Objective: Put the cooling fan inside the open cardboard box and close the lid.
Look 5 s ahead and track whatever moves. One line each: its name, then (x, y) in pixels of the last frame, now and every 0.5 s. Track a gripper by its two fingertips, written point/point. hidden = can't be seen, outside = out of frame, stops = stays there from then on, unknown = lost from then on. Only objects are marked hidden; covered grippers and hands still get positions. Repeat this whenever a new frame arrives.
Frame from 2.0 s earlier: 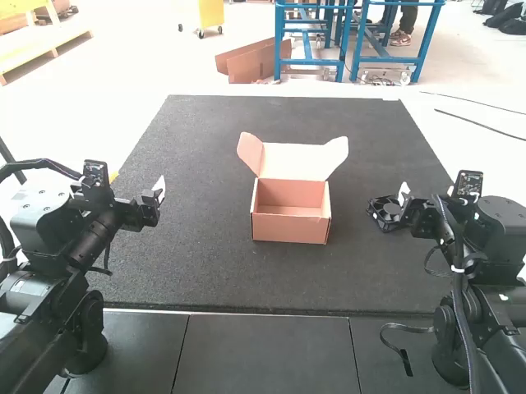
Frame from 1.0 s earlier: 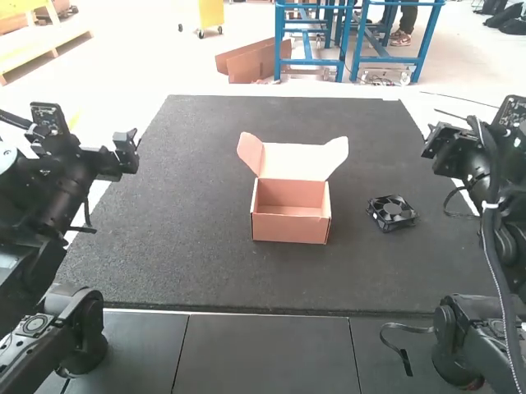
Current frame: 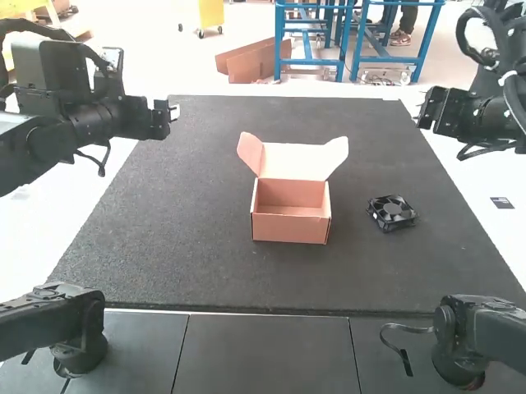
black cooling fan: (392, 213) (392, 213) (392, 213) (392, 213) (392, 213) (392, 213) (392, 213) (392, 213) (392, 213) (397, 192) (402, 172)
robot's left gripper: (130, 106)/(173, 109) (162, 120)/(202, 127) (162, 123)/(203, 130) (167, 123)/(207, 130) stops
robot's right gripper: (420, 114)/(466, 124) (408, 144)/(453, 143) (422, 171)/(463, 170) (422, 186)/(458, 183) (414, 193)/(447, 191) (411, 196)/(443, 194) (409, 201)/(440, 200) (407, 205)/(438, 204) (406, 208)/(436, 207) (413, 212)/(414, 212) (414, 199)/(414, 199)

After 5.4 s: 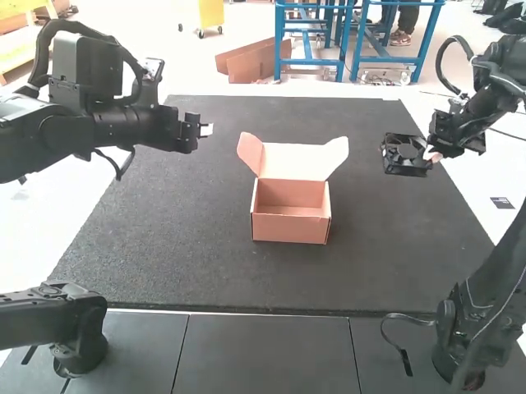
black cooling fan: (406, 155) (369, 160) (331, 165) (298, 176) (292, 175) (291, 186) (294, 200) (302, 213) stops
robot's left gripper: (169, 121)/(209, 128) (170, 128)/(209, 136) (170, 129)/(209, 137) (178, 139)/(216, 151) (186, 146)/(223, 159) (187, 145)/(223, 158) (187, 142)/(224, 156) (187, 130)/(225, 142) (184, 126)/(223, 131) (181, 121)/(220, 125) (182, 132)/(219, 136)
robot's right gripper: (427, 160)/(427, 160) (412, 153)/(412, 153) (362, 163)/(362, 163) (323, 181)/(323, 181) (311, 173)/(311, 173) (311, 189)/(311, 189) (309, 197)/(314, 198) (279, 152)/(311, 164) (300, 107)/(335, 114) (321, 126)/(356, 130) (335, 135)/(369, 141)

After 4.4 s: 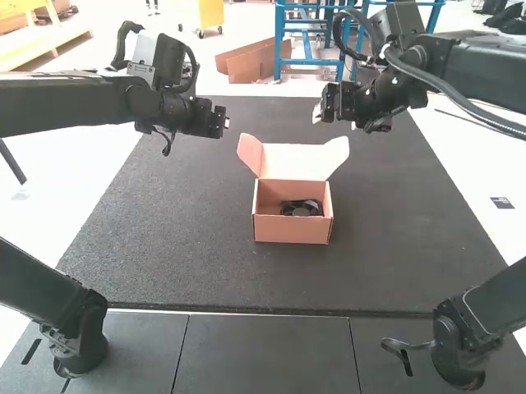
robot's left gripper: (185, 120)/(223, 124) (180, 130)/(218, 134) (192, 127)/(228, 131) (194, 132)/(229, 137) (212, 138)/(245, 141) (215, 139)/(248, 141) (216, 140)/(249, 142) (216, 136)/(249, 138) (220, 136)/(253, 138) (226, 140)/(259, 142) (225, 144)/(259, 146)
robot's right gripper: (317, 119)/(353, 123) (336, 131)/(370, 136) (329, 131)/(362, 137) (331, 132)/(363, 139) (327, 138)/(358, 147) (329, 138)/(349, 145) (335, 136)/(341, 139) (335, 143)/(340, 144) (337, 143)/(337, 143) (335, 145)/(335, 145) (339, 149)/(339, 149)

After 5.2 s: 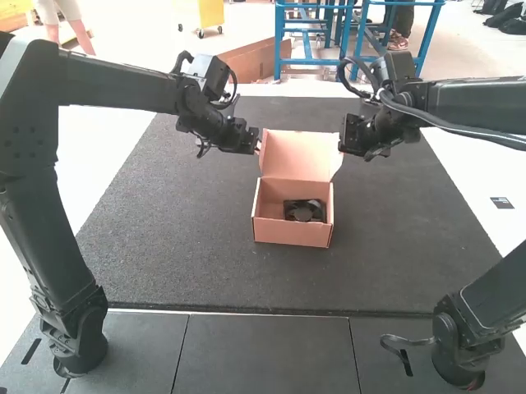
robot's left gripper: (224, 147)/(257, 150) (224, 148)/(257, 150) (224, 148)/(257, 150) (224, 150)/(257, 152) (225, 157)/(258, 159) (231, 157)/(263, 160) (238, 171)/(270, 175) (234, 175)/(266, 178) (232, 180)/(264, 184) (220, 171)/(254, 175) (206, 139)/(241, 141)
robot's right gripper: (341, 149)/(341, 149) (341, 152)/(341, 152) (343, 149)/(343, 149) (342, 161)/(342, 161) (336, 169)/(336, 169) (332, 173)/(332, 173) (333, 181)/(333, 181) (331, 188)/(331, 188) (333, 204)/(333, 204) (316, 201)/(348, 194) (324, 153)/(359, 148)

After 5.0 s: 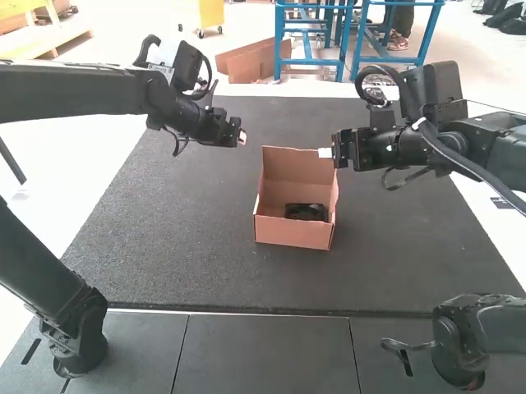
cardboard box with hinged lid: (296, 198) (296, 198) (295, 206) (294, 214) stops
robot's left gripper: (206, 139)/(241, 141) (243, 127)/(277, 132) (259, 152)/(293, 160) (265, 183)/(298, 194) (272, 196)/(304, 207) (272, 192)/(304, 204) (245, 82)/(281, 84) (203, 67)/(240, 67) (163, 88)/(202, 89) (135, 110)/(176, 113) (99, 103)/(148, 114)
robot's right gripper: (324, 153)/(359, 148) (331, 142)/(367, 142) (331, 133)/(366, 136) (333, 151)/(368, 154) (334, 156)/(370, 159) (334, 150)/(370, 153) (341, 120)/(379, 124) (363, 107)/(402, 110) (381, 113)/(420, 116) (401, 133)/(441, 138) (417, 140)/(457, 147)

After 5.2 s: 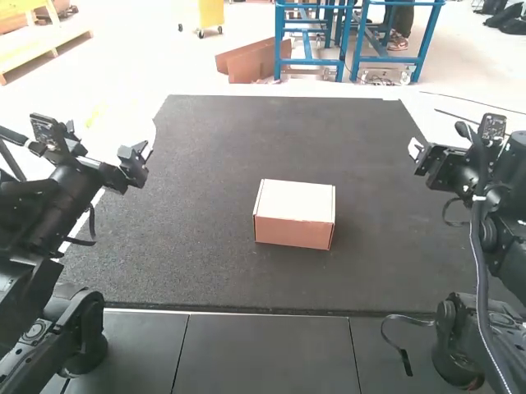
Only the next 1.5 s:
robot's left gripper: (100, 115)/(149, 126) (116, 148)/(161, 157) (111, 158)/(155, 165) (112, 178)/(155, 183)
robot's right gripper: (415, 145)/(456, 150) (405, 176)/(444, 180) (407, 174)/(449, 176) (406, 185)/(447, 188)

